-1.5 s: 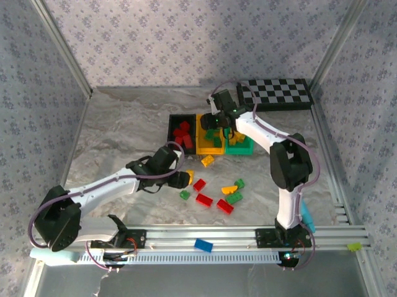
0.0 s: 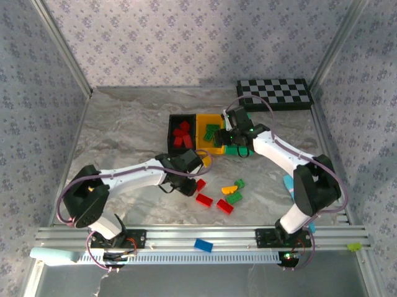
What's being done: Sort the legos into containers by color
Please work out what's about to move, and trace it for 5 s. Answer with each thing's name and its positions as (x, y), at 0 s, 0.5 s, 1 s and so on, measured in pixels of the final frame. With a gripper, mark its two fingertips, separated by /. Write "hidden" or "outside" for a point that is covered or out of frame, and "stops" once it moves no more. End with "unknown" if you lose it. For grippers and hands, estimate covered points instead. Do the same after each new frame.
robot's left gripper: (186, 187)/(191, 190) (200, 137)/(206, 140) (198, 128)/(211, 133) (190, 134)/(205, 139) (186, 140)/(201, 145) (187, 141)/(202, 145) (184, 146)/(199, 149) (183, 150)/(198, 154) (184, 151)/(199, 154) (190, 157)/(205, 163) (225, 172)/(236, 183)
robot's right gripper: (218, 137)/(229, 135) (231, 146)/(242, 145) (237, 159)/(248, 158) (222, 174)/(233, 172) (222, 192)/(234, 186) (227, 193)/(234, 189) (226, 179)/(230, 178) (232, 138)/(236, 138) (229, 122)/(237, 122) (231, 135)/(240, 134) (250, 146)/(259, 147)

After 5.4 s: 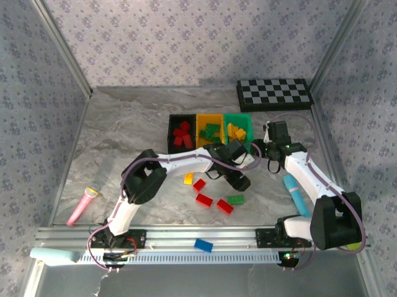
long green lego brick: (235, 200) (235, 200) (235, 200) (235, 200) (235, 200) (235, 200) hidden (234, 189) (227, 180) stops
long red lego brick: (225, 207) (225, 207) (225, 207) (225, 207) (225, 207) (225, 207) (225, 205) (224, 196) (223, 191) stops
robot's left gripper: (235, 176)/(245, 187) (236, 180)/(243, 188) (229, 170)/(234, 174) (210, 124)/(218, 127) (202, 128)/(217, 134) (201, 134)/(217, 140) (199, 140)/(215, 145) (198, 143)/(214, 148) (197, 143)/(213, 148) (196, 143)/(213, 148) (193, 145)/(209, 150)
robot's right gripper: (253, 147)/(263, 149) (253, 147)/(262, 149) (253, 147)/(262, 149) (248, 150)/(258, 151) (236, 164)/(246, 164) (228, 190)/(239, 189) (229, 208)/(240, 207) (224, 189)/(237, 190) (217, 182)/(231, 180) (217, 178)/(231, 176) (216, 179)/(228, 176)

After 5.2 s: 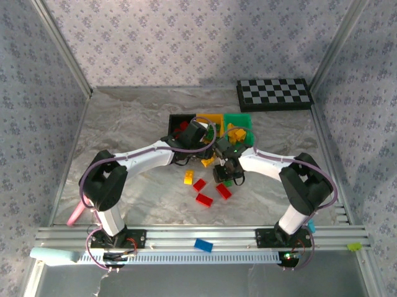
long green lego brick: (226, 179) (228, 178) (228, 158) (212, 126) (206, 136) (204, 139) stops
robot's left gripper: (193, 145)/(210, 149) (185, 144)/(202, 147) (176, 146)/(193, 148) (170, 150)/(188, 150) (177, 159)/(195, 161) (194, 169)/(209, 175) (193, 173)/(206, 180) (197, 179)/(208, 186) (197, 183)/(205, 188) (199, 184)/(204, 187) (200, 181)/(205, 184)
robot's right gripper: (219, 178)/(229, 176) (225, 175)/(229, 173) (224, 154)/(229, 153) (209, 121)/(214, 121) (206, 124)/(216, 122) (209, 142)/(219, 139) (212, 146)/(222, 143) (213, 144)/(223, 142) stops

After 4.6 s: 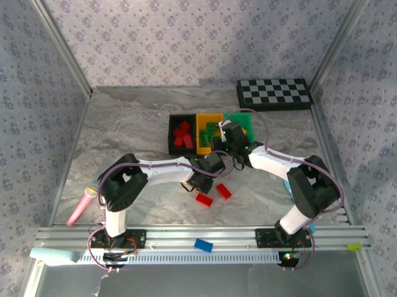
robot's left gripper: (199, 184)/(204, 187) (201, 180)/(206, 183) (202, 173)/(207, 176) (191, 144)/(197, 145) (182, 122)/(188, 123) (174, 123)/(191, 126) (188, 136)/(204, 143) (198, 151)/(214, 160) (204, 164)/(218, 174) (208, 170)/(222, 180) (212, 176)/(225, 187)
robot's right gripper: (214, 144)/(224, 142) (214, 144)/(225, 142) (215, 142)/(226, 140) (216, 142)/(226, 140) (216, 143)/(226, 141) (216, 142)/(227, 140) (219, 142)/(229, 141) (220, 142)/(231, 141) (225, 141)/(236, 140) (230, 140)/(241, 140) (230, 139)/(241, 139)

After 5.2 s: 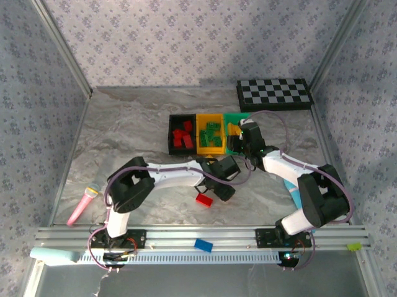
robot's left gripper: (214, 182)/(227, 194) (219, 185)/(231, 197) (221, 188)/(234, 203) (223, 186)/(234, 201) (222, 189)/(230, 201) (221, 189)/(228, 199) (213, 175)/(223, 183) (195, 149)/(206, 154) (176, 128)/(188, 130) (176, 124)/(188, 125) (172, 127)/(192, 129)

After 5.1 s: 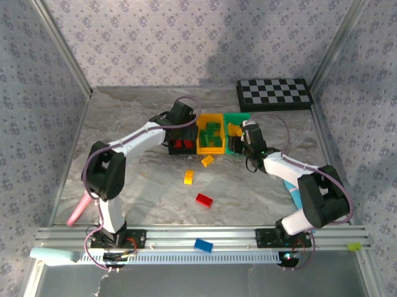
long red lego brick: (204, 200) (204, 200) (204, 200) (204, 200) (204, 200) (204, 200) hidden (204, 200) (203, 192) (200, 183) hidden
robot's left gripper: (173, 130)/(192, 132) (163, 141)/(183, 143) (140, 138)/(159, 135) (136, 135)/(153, 130) (139, 140)/(155, 136) stops
robot's right gripper: (232, 140)/(243, 141) (230, 140)/(241, 140) (220, 151)/(231, 149) (205, 188)/(215, 180) (201, 202)/(210, 193) (202, 205)/(211, 196) (201, 206)/(208, 198) (203, 203)/(207, 198) (201, 194)/(205, 190) (195, 173)/(199, 170) (185, 144)/(190, 142)

